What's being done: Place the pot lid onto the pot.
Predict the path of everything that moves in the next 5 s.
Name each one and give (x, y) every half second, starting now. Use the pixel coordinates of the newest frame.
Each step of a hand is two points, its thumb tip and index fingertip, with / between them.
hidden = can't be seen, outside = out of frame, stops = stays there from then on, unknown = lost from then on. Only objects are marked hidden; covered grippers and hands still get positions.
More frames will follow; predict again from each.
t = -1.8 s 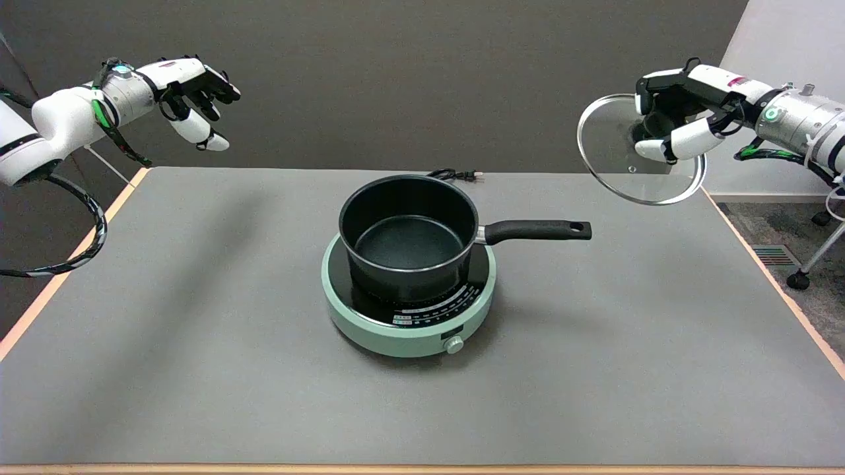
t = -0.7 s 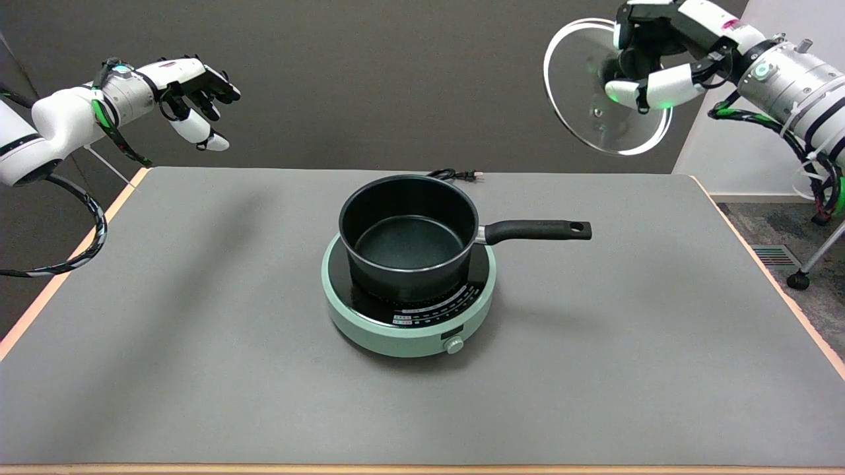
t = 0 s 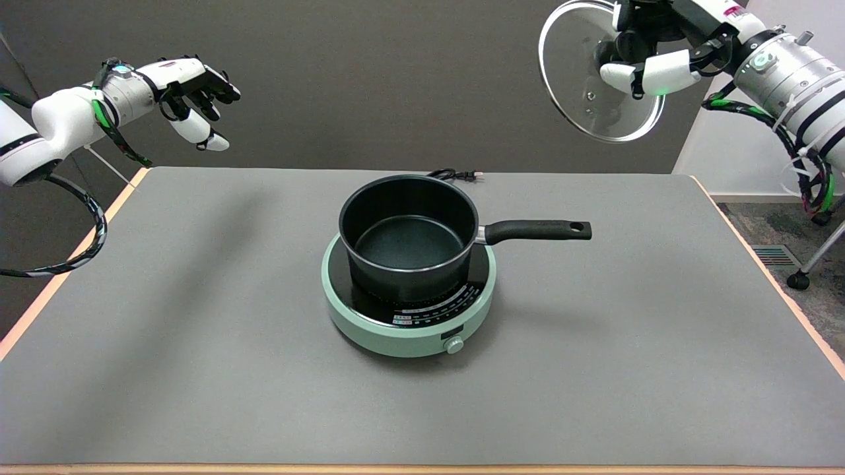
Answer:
glass pot lid: (601, 70) (594, 74) (546, 81) (496, 99) (460, 137) (435, 167) (419, 181) (413, 200) (416, 212) (415, 217) (411, 218)
right robot hand: (603, 73)/(617, 28) (595, 77)/(609, 30) (548, 82)/(553, 36) (499, 99)/(495, 54) (463, 136)/(448, 95) (437, 166)/(416, 128) (421, 180)/(399, 146) (414, 198)/(390, 165) (414, 209)/(390, 177) (413, 212)/(388, 181) (410, 213)/(385, 182)

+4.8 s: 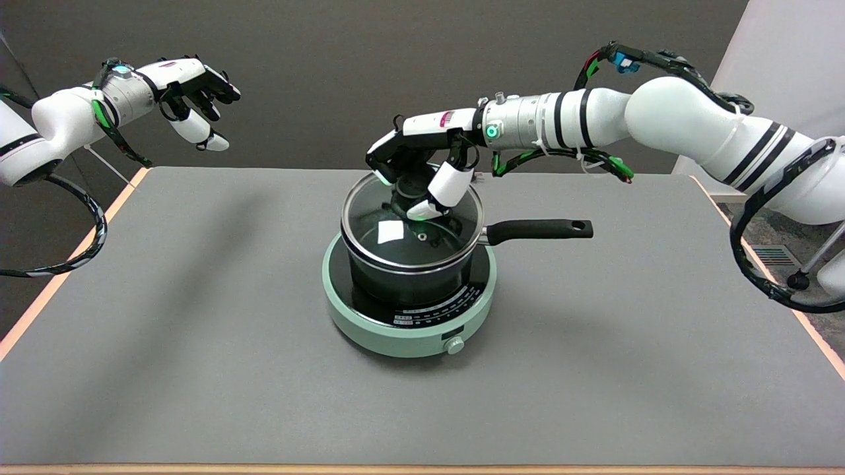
right robot hand: (411, 214)/(385, 182) (409, 213)/(384, 182) (408, 212)/(382, 182) (407, 214)/(381, 183) (407, 216)/(382, 186) (408, 218)/(383, 188) (408, 216)/(380, 190) (407, 216)/(378, 191) (411, 220)/(376, 196) (413, 222)/(374, 198) (410, 213)/(370, 186)

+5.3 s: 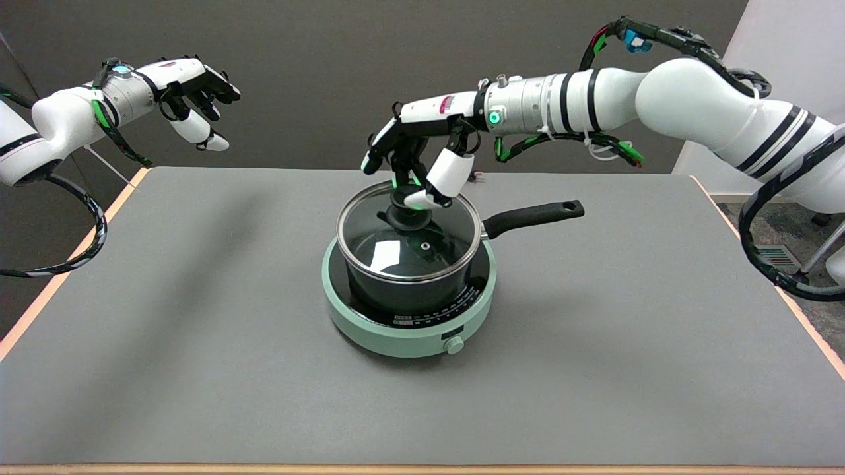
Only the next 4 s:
right robot hand: (408, 201)/(366, 170) (404, 178)/(367, 139) (430, 136)/(404, 62) (497, 87)/(507, 9) (612, 30)/(650, 0) (725, 3)/(717, 13) (774, 0)/(734, 18) (778, 12)/(745, 22) (782, 24)/(755, 26)

